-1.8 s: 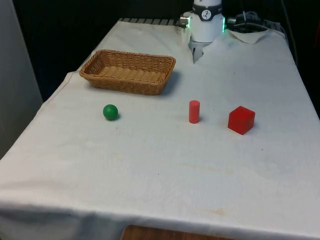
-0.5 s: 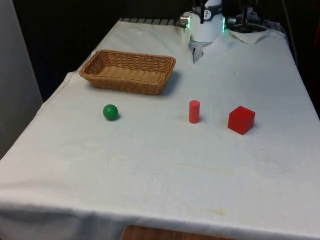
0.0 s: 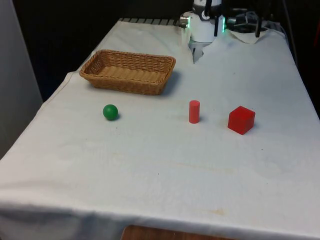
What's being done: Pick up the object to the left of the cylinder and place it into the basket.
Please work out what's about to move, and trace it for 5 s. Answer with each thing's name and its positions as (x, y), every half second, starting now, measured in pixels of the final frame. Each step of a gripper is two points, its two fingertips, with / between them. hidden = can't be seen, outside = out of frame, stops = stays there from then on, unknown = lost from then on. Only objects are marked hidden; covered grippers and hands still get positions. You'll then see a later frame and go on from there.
robot gripper: (215, 35)/(257, 37) (218, 53)/(259, 55) (220, 66)/(261, 67) (229, 77)/(269, 80) (233, 89)/(272, 92) (234, 100)/(272, 104) (232, 110)/(269, 114) (233, 112)/(267, 120) (233, 112)/(264, 123) (230, 113)/(266, 119) (229, 112)/(266, 117)

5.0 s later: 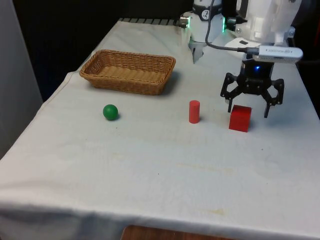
red cube: (241, 119) (241, 119) (247, 119) (247, 109) (243, 98) (233, 88) (218, 79) (204, 75) (191, 72) (176, 67) (164, 64)
robot gripper: (229, 112)/(266, 117) (230, 113)/(266, 119) (237, 118)/(258, 121) (236, 108)/(258, 111) (232, 97)/(254, 100) (222, 87)/(244, 90) (208, 78)/(229, 81) (194, 73)/(215, 76) (180, 70)/(201, 73) (166, 65)/(186, 69) (154, 62)/(174, 65)

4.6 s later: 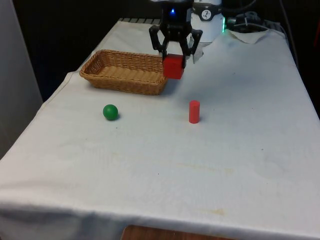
red cube: (174, 67) (161, 63) (149, 60) (140, 58) (133, 57) (127, 59) (125, 66) (128, 70) (129, 72) stops
robot gripper: (163, 64)/(183, 68) (152, 61)/(171, 65) (140, 57)/(159, 62) (131, 55)/(150, 60) (125, 55)/(142, 59) (119, 55)/(136, 60) (117, 62)/(134, 67) (119, 66)/(136, 71) (119, 69)/(138, 72) (116, 68)/(141, 70) (113, 66)/(140, 68)

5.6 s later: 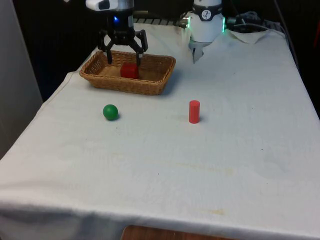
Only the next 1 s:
robot gripper: (110, 63)/(138, 65) (110, 62)/(141, 64) (113, 61)/(145, 63)

